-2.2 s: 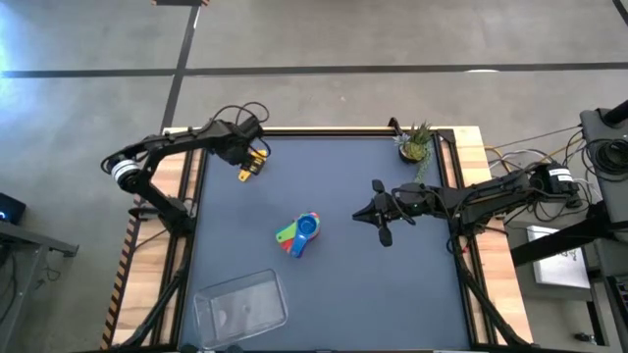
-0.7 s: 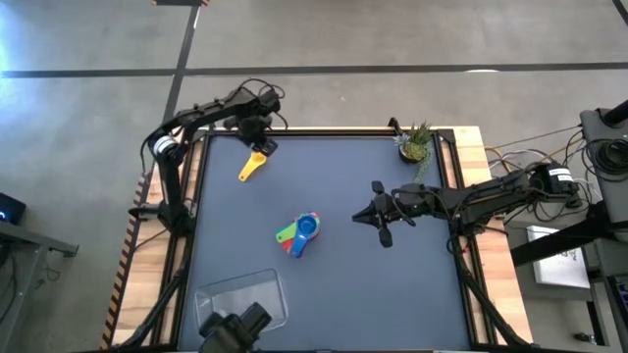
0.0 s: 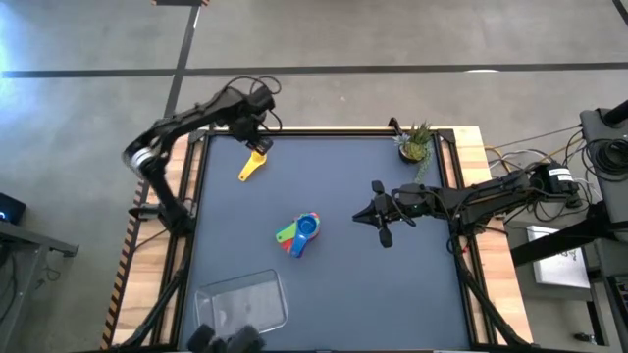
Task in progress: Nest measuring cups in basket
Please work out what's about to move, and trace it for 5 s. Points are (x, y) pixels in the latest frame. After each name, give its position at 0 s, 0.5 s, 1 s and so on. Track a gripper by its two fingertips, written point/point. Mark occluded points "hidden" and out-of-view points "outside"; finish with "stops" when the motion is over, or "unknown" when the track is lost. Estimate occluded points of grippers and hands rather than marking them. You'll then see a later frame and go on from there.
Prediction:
yellow measuring cup: (253, 165) (253, 165) (253, 165) (253, 165) hidden hidden hidden (278, 181) (300, 210) (307, 227) (306, 229)
robot's left gripper: (244, 142)/(250, 146) (250, 177)/(253, 179) (246, 174)/(253, 177) (239, 172)/(256, 180) (242, 171)/(258, 179) (247, 174)/(258, 179) (251, 174)/(257, 178) (263, 189)/(269, 194) (285, 221)/(290, 227) (291, 237)/(297, 243) (291, 237)/(299, 245)
robot's right gripper: (352, 218)/(352, 217) (352, 217)/(352, 216) (351, 217)/(351, 216) (351, 217)/(351, 216) (352, 217)/(351, 216) (352, 217)/(351, 216) (352, 217)/(351, 216) (351, 217)/(351, 216) (349, 218)/(349, 217) (351, 227)/(351, 226) (351, 231)/(351, 231)

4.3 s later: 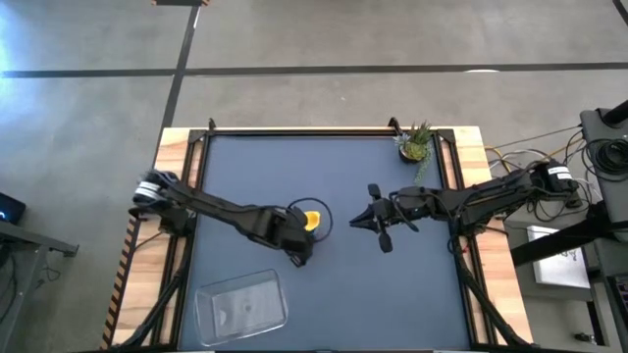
robot's left gripper: (290, 233)/(295, 240) (290, 239)/(296, 245) (289, 231)/(299, 243) (291, 218)/(299, 232) (278, 205)/(282, 218) (269, 201)/(274, 213) (267, 207)/(273, 217) (272, 212)/(280, 222) (278, 216)/(287, 226) (284, 220)/(293, 229) (286, 220)/(295, 231)
robot's right gripper: (349, 223)/(349, 222) (352, 231)/(351, 230) (351, 231)/(351, 230) (345, 228)/(344, 226) (313, 239)/(309, 222) (303, 245)/(294, 223) (307, 241)/(299, 220) (317, 254)/(316, 252) (315, 250)/(315, 250) (308, 249)/(308, 249) (308, 245)/(308, 245)

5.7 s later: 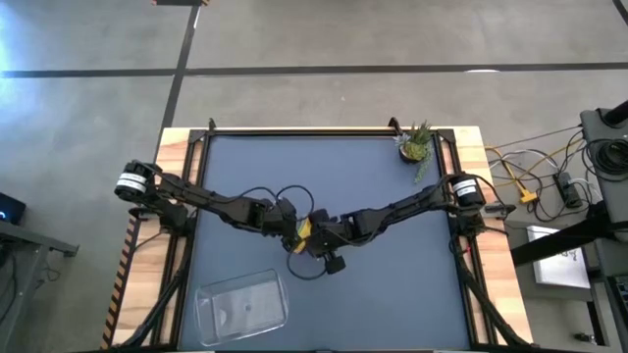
yellow measuring cup: (305, 232) (306, 231) (308, 229) (310, 227) (312, 226) (310, 223) (310, 221) (310, 221) stops
red measuring cup: (305, 234) hidden hidden hidden hidden (310, 226) stops
robot's left gripper: (287, 222)/(296, 232) (287, 223)/(296, 233) (283, 213)/(291, 223) (290, 226)/(295, 233) (302, 233)/(307, 241) (291, 214)/(296, 222) (289, 201)/(293, 208) (282, 198)/(284, 206) (282, 204)/(284, 212) stops
robot's right gripper: (309, 245)/(309, 245) (309, 241)/(309, 241) (321, 238)/(321, 238) (322, 223)/(322, 223) (320, 214)/(320, 214) (319, 224)/(319, 224) (309, 243)/(309, 243) (306, 248)/(306, 248) (323, 233)/(323, 233) (326, 227)/(326, 226) (324, 224)/(330, 209)

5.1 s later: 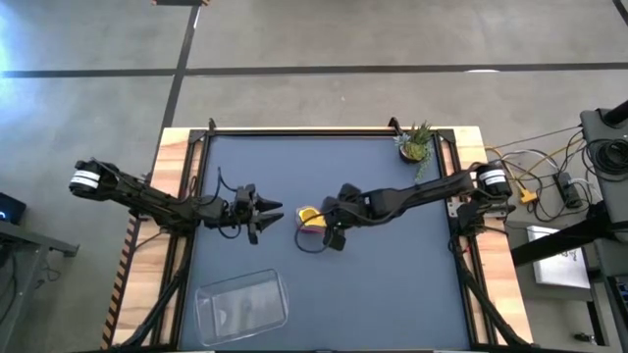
yellow measuring cup: (315, 219) (315, 218) (315, 218) (314, 218) (314, 217) (314, 217) (312, 218) (310, 220) (305, 228) (297, 240) (289, 252)
blue measuring cup: (314, 221) (314, 220) (313, 220) (313, 220) (313, 219) (313, 219) (311, 220) (309, 222) (304, 230) (296, 242) (289, 254)
green measuring cup: hidden hidden hidden hidden hidden hidden hidden hidden (303, 231) (295, 243) (287, 255)
red measuring cup: (314, 223) (314, 222) (313, 222) (313, 222) (313, 221) (313, 221) (311, 222) (309, 224) (303, 232) (295, 244) (286, 256)
robot's left gripper: (283, 206)/(284, 214) (283, 208)/(284, 216) (284, 211)/(284, 220) (284, 212)/(284, 220) (284, 212)/(284, 220) (284, 212)/(284, 221) (277, 211)/(277, 220) (269, 208)/(269, 217) (267, 222)/(267, 230) (262, 214)/(263, 223) (260, 207)/(262, 216)
robot's right gripper: (323, 225)/(330, 208) (319, 228)/(329, 207) (320, 233)/(328, 212) (319, 236)/(328, 216) (321, 235)/(327, 220) (322, 230)/(324, 224) (322, 230)/(324, 223) (320, 230)/(322, 223) (318, 236)/(320, 228) (311, 248)/(311, 240) (303, 258)/(302, 249)

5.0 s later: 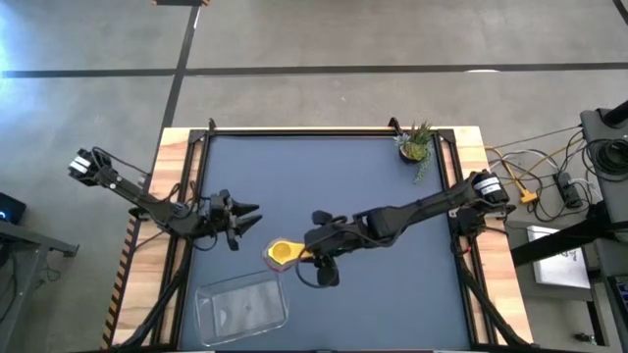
yellow measuring cup: (289, 252) (273, 267) (256, 282) (242, 300) (243, 301) (248, 299) (254, 301) (257, 299) stops
blue measuring cup: (289, 254) (272, 269) (255, 284) (242, 302) (243, 303) (248, 301) (254, 303) (257, 301) stops
green measuring cup: (287, 255) (270, 270) (254, 286) (241, 304) (242, 305) (248, 303) (254, 304) (257, 302) stops
red measuring cup: (286, 256) (269, 271) (253, 287) (241, 306) (242, 306) (248, 304) (254, 305) stops
robot's left gripper: (260, 207)/(262, 216) (256, 203)/(258, 211) (254, 201)/(257, 209) (253, 200)/(255, 208) (253, 200)/(255, 208) (253, 200)/(255, 208) (253, 200)/(255, 208) (253, 201)/(255, 209) (255, 209)/(256, 218) (251, 205)/(250, 212) (243, 197)/(243, 197)
robot's right gripper: (303, 258)/(302, 249) (292, 268)/(291, 259) (268, 288)/(266, 279) (255, 306)/(253, 297) (258, 306)/(256, 298) (261, 302)/(259, 292) (267, 302)/(263, 289) (266, 300)/(260, 282) (291, 274)/(288, 263) (366, 240)/(365, 237) (412, 209)/(412, 209)

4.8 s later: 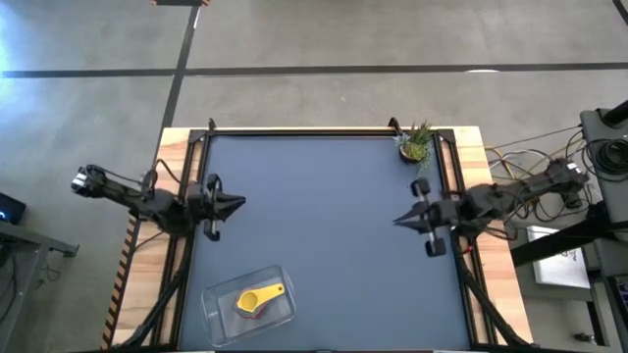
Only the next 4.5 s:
robot's right gripper: (397, 220)/(397, 219) (421, 208)/(421, 208) (409, 216)/(409, 216) (402, 223)/(402, 223) stops

